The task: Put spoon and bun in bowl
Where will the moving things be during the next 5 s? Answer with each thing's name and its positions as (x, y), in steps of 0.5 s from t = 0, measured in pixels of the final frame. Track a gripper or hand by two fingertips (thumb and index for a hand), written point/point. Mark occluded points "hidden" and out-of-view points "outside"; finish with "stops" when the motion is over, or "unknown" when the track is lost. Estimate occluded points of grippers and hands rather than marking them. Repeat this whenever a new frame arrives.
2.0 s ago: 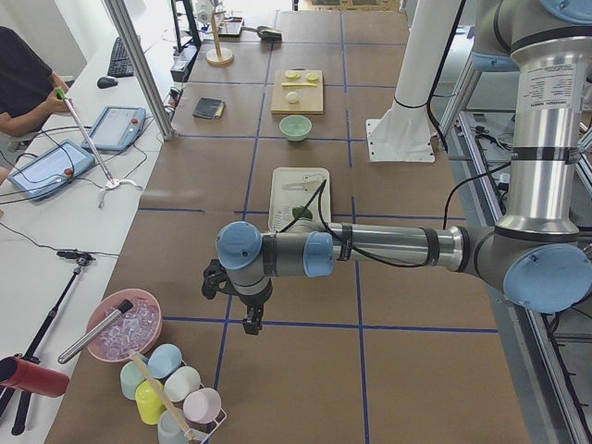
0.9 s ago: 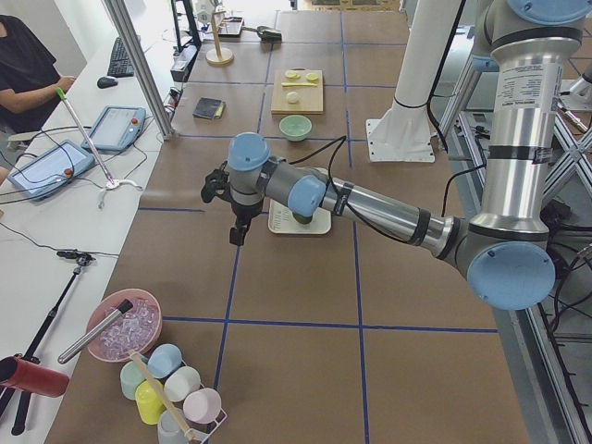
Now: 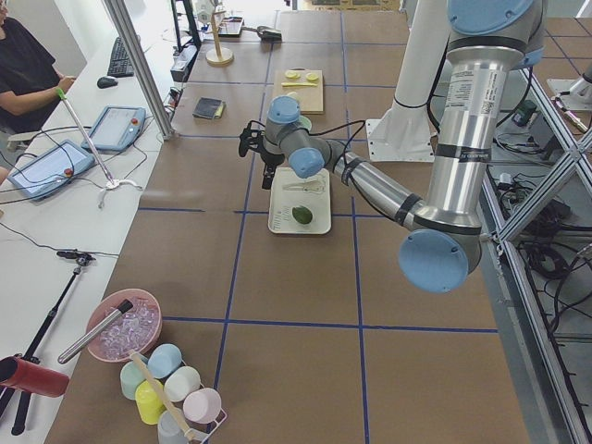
white spoon: (303, 186) (303, 186) (303, 186) (303, 186) (303, 186) (302, 184) (295, 168) (287, 153) (289, 141) (292, 130) (293, 127)
left gripper: (265, 189)/(268, 187) (276, 190)/(280, 187) (288, 190)/(293, 187) (292, 191)/(297, 187) (293, 191)/(298, 187) (292, 187)/(296, 185) (284, 172)/(287, 170) (275, 157)/(279, 155) (278, 144)/(282, 142) (283, 131)/(287, 129) (285, 126)/(290, 125)
right gripper: outside outside outside outside outside outside outside (276, 15)/(278, 13) (280, 35)/(282, 33) (285, 59)/(287, 57) (288, 76)/(290, 73)
seated person's hand: (65, 79)/(75, 80) (63, 85)/(72, 88) (62, 92)/(68, 96) stops

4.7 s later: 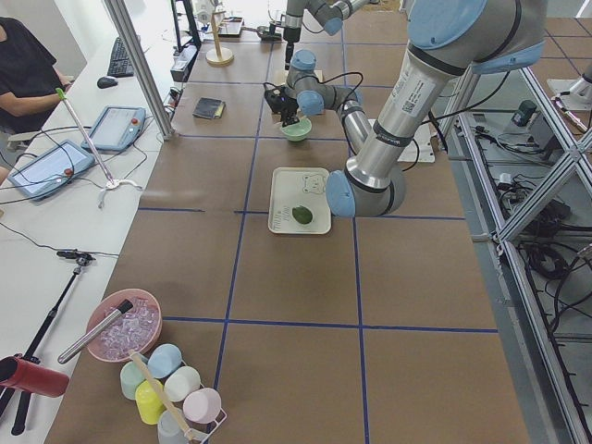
left gripper: (285, 125)/(290, 124) (286, 127)/(290, 126) (285, 127)/(290, 126) (283, 126)/(289, 125) (282, 125)/(289, 123) (279, 123)/(287, 121) (276, 119)/(284, 117) (271, 124)/(278, 122) (262, 141)/(268, 137) (255, 154)/(260, 150) (249, 166)/(253, 162)
right gripper: (287, 69)/(289, 67) (289, 80)/(291, 77) (290, 88)/(292, 84) (291, 93)/(292, 89) (291, 98)/(293, 94) (291, 98)/(293, 94) (291, 95)/(293, 91) (290, 92)/(292, 88) (289, 89)/(291, 85) (290, 97)/(291, 94) (291, 111)/(293, 107)

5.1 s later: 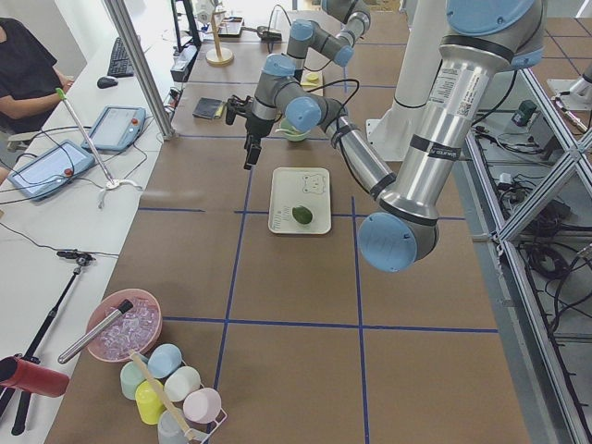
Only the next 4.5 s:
left gripper: (247, 169)/(252, 166) (244, 199)/(249, 195) (241, 228)/(246, 225) (252, 280)/(257, 276) (260, 311)/(264, 307) (262, 320)/(266, 315) (263, 329)/(267, 324) stops
right gripper: (291, 115)/(293, 111) (282, 88)/(284, 84) (274, 60)/(275, 58) (276, 34)/(277, 31) outside outside outside outside outside outside

